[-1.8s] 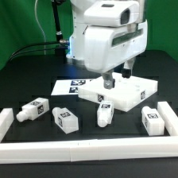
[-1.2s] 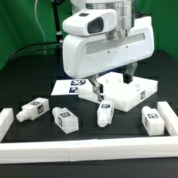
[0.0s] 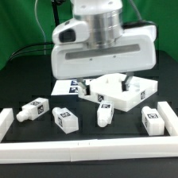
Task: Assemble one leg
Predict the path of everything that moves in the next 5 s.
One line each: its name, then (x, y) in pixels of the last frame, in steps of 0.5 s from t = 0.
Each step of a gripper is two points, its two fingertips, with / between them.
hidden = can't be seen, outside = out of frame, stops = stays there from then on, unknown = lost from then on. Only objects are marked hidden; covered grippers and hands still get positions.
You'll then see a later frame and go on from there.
white table leg: (105, 113) (105, 113) (105, 113) (102, 106) (79, 86) (69, 86) (33, 83) (31, 87) (27, 91) (24, 94) (24, 94)
gripper: (91, 94)/(122, 90) (86, 112)/(114, 110) (98, 116)/(125, 114) (103, 115)/(116, 113) (71, 87)/(84, 85) (73, 90)/(86, 88) (30, 86)/(41, 83) (24, 87)/(35, 85) (19, 96)/(29, 94) (19, 97)/(29, 94) (17, 90)/(40, 85)

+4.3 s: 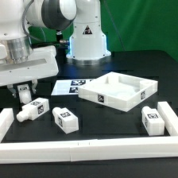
gripper: (18, 97)/(29, 94) (16, 97)/(34, 93) (28, 84)/(54, 79) (39, 85)/(66, 79) (70, 87)/(100, 83) (86, 95)/(118, 91) (113, 103)/(144, 100) (129, 111)/(161, 108) (137, 117)/(168, 115) (137, 118)/(168, 115) (129, 121)/(160, 117)

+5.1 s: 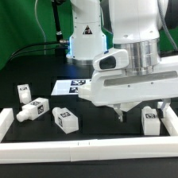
white table leg: (150, 121) (145, 121) (140, 120) (108, 98) (84, 86) (64, 78) (54, 75) (48, 76) (47, 87) (56, 91) (56, 91)
gripper: (127, 122)/(158, 118) (125, 123)/(156, 120) (134, 122)/(147, 121) (113, 104)/(126, 101) (92, 93)/(105, 90) (69, 83)/(82, 81) (47, 75)/(59, 74) (44, 75)/(55, 74) (40, 87)/(50, 86) (50, 91)/(60, 90) (50, 88)/(72, 85)

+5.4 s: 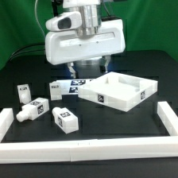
white square tabletop: (118, 91) (118, 91) (118, 91) (118, 91) (118, 91) (122, 91) (121, 86) (117, 80) (119, 86) (121, 92) (123, 96)
gripper: (77, 77)/(100, 73) (79, 80)/(102, 75) (95, 99)/(114, 92) (96, 102)/(116, 95) (97, 103)/(113, 97) (104, 101)/(106, 100) (98, 92)/(99, 91) (86, 85)/(88, 85) (86, 88)/(89, 87) (89, 95)/(91, 95) (89, 100)/(91, 99)

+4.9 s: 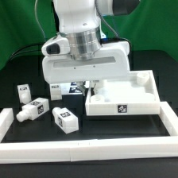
white square tabletop: (123, 93) (125, 105) (127, 115) (129, 121) (130, 125) stops
gripper: (89, 96)/(91, 96) (88, 116)/(90, 116) (89, 116)/(91, 116) (90, 128)/(93, 128) (90, 129)/(93, 129) (80, 130)/(103, 127) (73, 116)/(105, 111) (69, 116)/(101, 110) (52, 119)/(81, 108) (53, 117)/(80, 107) (60, 116)/(86, 104)

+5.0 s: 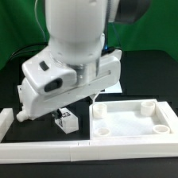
white table leg: (66, 120) (66, 120) (66, 120) (66, 120) (66, 120) (66, 120) (65, 117) (74, 96) (94, 92) (117, 93) (140, 94)
gripper: (60, 116)/(86, 104) (52, 117)/(78, 104) (49, 119)/(76, 106) (52, 120)/(79, 111) (51, 122)/(79, 113) (50, 125)/(77, 116) (58, 123)/(70, 119) (62, 104)/(75, 100) (83, 93)/(96, 90) (120, 88)/(135, 86) (136, 88)/(152, 86)

